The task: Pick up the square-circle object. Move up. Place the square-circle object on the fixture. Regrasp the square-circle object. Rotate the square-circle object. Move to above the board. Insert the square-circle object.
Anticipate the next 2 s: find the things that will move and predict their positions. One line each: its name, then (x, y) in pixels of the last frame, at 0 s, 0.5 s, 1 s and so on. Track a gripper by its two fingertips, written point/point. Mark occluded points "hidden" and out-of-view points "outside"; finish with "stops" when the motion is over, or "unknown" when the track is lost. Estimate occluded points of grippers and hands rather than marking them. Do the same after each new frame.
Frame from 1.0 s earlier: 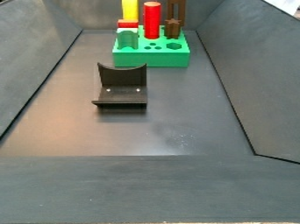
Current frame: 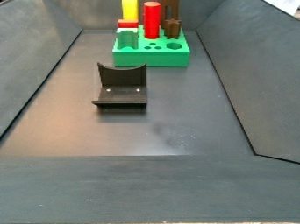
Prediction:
gripper: outside outside outside (167, 5)/(178, 5) (167, 11)/(177, 11)

